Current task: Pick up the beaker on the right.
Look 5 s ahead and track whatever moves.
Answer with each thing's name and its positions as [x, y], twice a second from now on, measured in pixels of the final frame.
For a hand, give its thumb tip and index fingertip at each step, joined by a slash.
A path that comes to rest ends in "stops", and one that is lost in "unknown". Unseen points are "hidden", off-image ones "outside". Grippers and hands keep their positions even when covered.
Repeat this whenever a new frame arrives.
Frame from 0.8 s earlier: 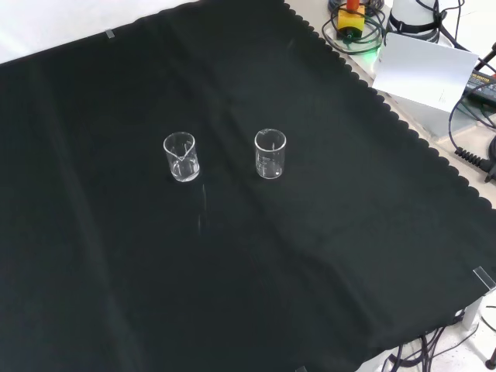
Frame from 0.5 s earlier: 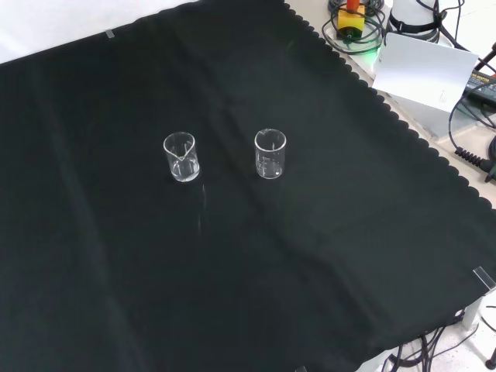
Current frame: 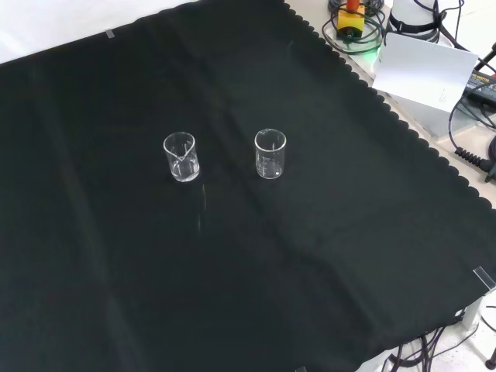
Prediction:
white and black robot hand: outside outside outside [207, 40]/[152, 28] [191, 50]/[136, 39] [198, 100]/[143, 97] [200, 125]/[144, 125] [200, 133]/[141, 133] [205, 138]/[148, 141] [208, 143]/[153, 150] [207, 147]/[152, 154]

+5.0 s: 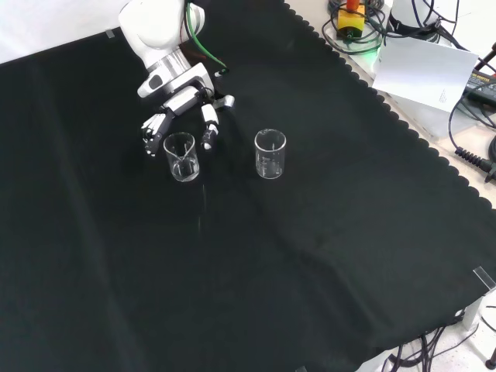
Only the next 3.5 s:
clear glass beaker: [181, 157] [181, 157] [181, 157] [181, 157] [183, 157] [184, 151] [178, 127] [182, 106]
white and black robot hand: [207, 147]/[152, 154] [207, 150]/[153, 157] [205, 154]/[154, 161] [203, 158]/[156, 165] [203, 158]/[163, 166] [205, 153]/[165, 159] [202, 132]/[156, 134] [207, 113]/[158, 114]

